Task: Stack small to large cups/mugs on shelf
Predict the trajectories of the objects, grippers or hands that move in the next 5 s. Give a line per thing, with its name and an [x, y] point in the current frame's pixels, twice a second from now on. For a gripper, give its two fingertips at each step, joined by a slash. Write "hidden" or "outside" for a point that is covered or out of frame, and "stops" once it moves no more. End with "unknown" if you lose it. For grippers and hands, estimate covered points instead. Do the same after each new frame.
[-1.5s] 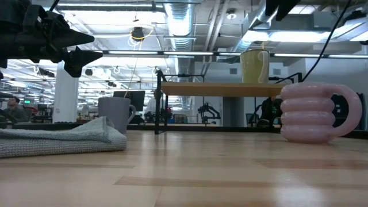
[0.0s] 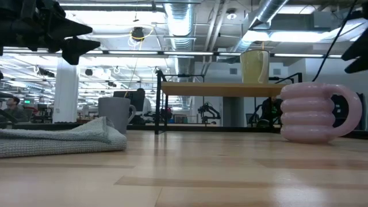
robot's left gripper: [101, 45]/[94, 32] [101, 53]/[95, 42] [100, 53]/[95, 41] [100, 53]/[95, 41] [100, 53]/[96, 41] [100, 55]/[95, 43] [100, 58]/[95, 46] [100, 59]/[96, 47] [98, 63]/[94, 52] stops
robot's right gripper: [345, 58]/[348, 71] [367, 78]/[367, 92] outside outside [329, 90]/[337, 101] [324, 101]/[332, 107] [326, 103]/[331, 106] [325, 104]/[329, 105] [327, 106]/[331, 107] stops

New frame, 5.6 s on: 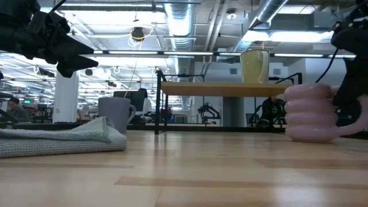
pink ribbed mug: [322, 113] [322, 109] [319, 101] [291, 81] [262, 60] [242, 50] [230, 47] [227, 52] [224, 54] [218, 57] [216, 63]
robot's left gripper: [98, 64]/[94, 53] [98, 64]/[94, 53] [98, 64]/[94, 53] [98, 66]/[94, 55] [97, 67]/[93, 56] [97, 69]/[93, 58] [96, 71]/[92, 61] [96, 71]/[92, 61] [96, 71]/[92, 61] [95, 73]/[91, 63] [94, 74]/[90, 64]
robot's right gripper: [334, 103]/[338, 104] [336, 98]/[339, 99] [331, 89]/[334, 90] [298, 68]/[301, 69] [267, 44]/[270, 46] [248, 41]/[251, 42] [237, 37]/[241, 39] [233, 44]/[236, 45] [229, 47]/[233, 48] [225, 47]/[229, 49] [215, 53]/[218, 54]

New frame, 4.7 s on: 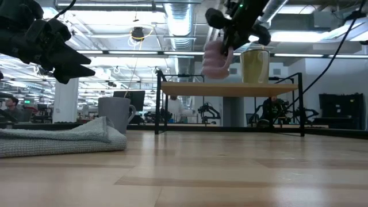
pink ribbed mug: [217, 60] [216, 64] [219, 67] stops
robot's right gripper: [221, 52]/[225, 53] [219, 57]/[223, 58] [222, 60]/[225, 61] [222, 61]/[226, 62] [222, 61]/[226, 62] [222, 62]/[226, 63] [222, 62]/[226, 63] [222, 62]/[226, 63] [222, 62]/[226, 63] [221, 62]/[227, 63] [219, 62]/[228, 64]

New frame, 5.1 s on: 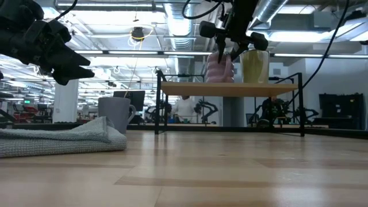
robot's right gripper: [218, 62]/[228, 64] [218, 62]/[228, 64] [218, 62]/[228, 64] [218, 63]/[228, 65] [220, 65]/[232, 67] [228, 69]/[242, 70] [234, 63]/[247, 66] [243, 51]/[248, 48] [260, 41]/[264, 36] [272, 29]/[274, 33] [290, 44]/[287, 51]

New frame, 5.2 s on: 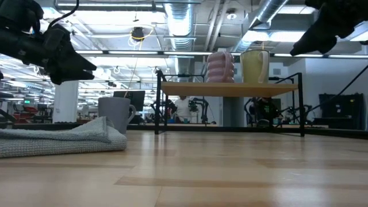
robot's left gripper: [94, 77]/[96, 70] [89, 79]/[96, 74] [88, 82]/[95, 78] [95, 82]/[104, 79] [108, 83]/[115, 81] [121, 87]/[128, 86] [124, 91]/[132, 89] [126, 87]/[135, 85] [126, 87]/[134, 86] [118, 95]/[127, 94] [124, 93]/[131, 92]
robot's right gripper: [294, 47]/[291, 54] [293, 48]/[289, 55] [288, 39]/[283, 46] [289, 41]/[284, 47] [290, 43]/[285, 48] [290, 44]/[285, 49] [290, 44]/[285, 49] [290, 44]/[285, 49] [290, 44]/[285, 49] [289, 40]/[284, 46] [289, 40]/[284, 46]

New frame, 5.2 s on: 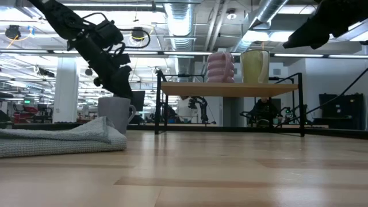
grey mug: [116, 116] [113, 116] [111, 116] [101, 116] [90, 116] [79, 116] [70, 115] [61, 115] stops
robot's left gripper: [126, 98]/[133, 98] [133, 105]/[139, 105] [132, 110]/[138, 111] [123, 111]/[129, 114] [110, 113]/[116, 117] [96, 114]/[101, 118] [76, 111]/[81, 117] [63, 107]/[68, 113] [74, 84]/[77, 90] [67, 65]/[69, 69] [45, 65]/[45, 67]
robot's right gripper: [289, 40]/[284, 46] [289, 40]/[284, 46] [289, 41]/[284, 47] [289, 41]/[284, 47] [289, 41]/[284, 47] [289, 41]/[284, 47] [290, 44]/[285, 49] [292, 47]/[286, 52] [293, 49]/[287, 53] [293, 50]/[288, 54] [291, 46]/[286, 51]

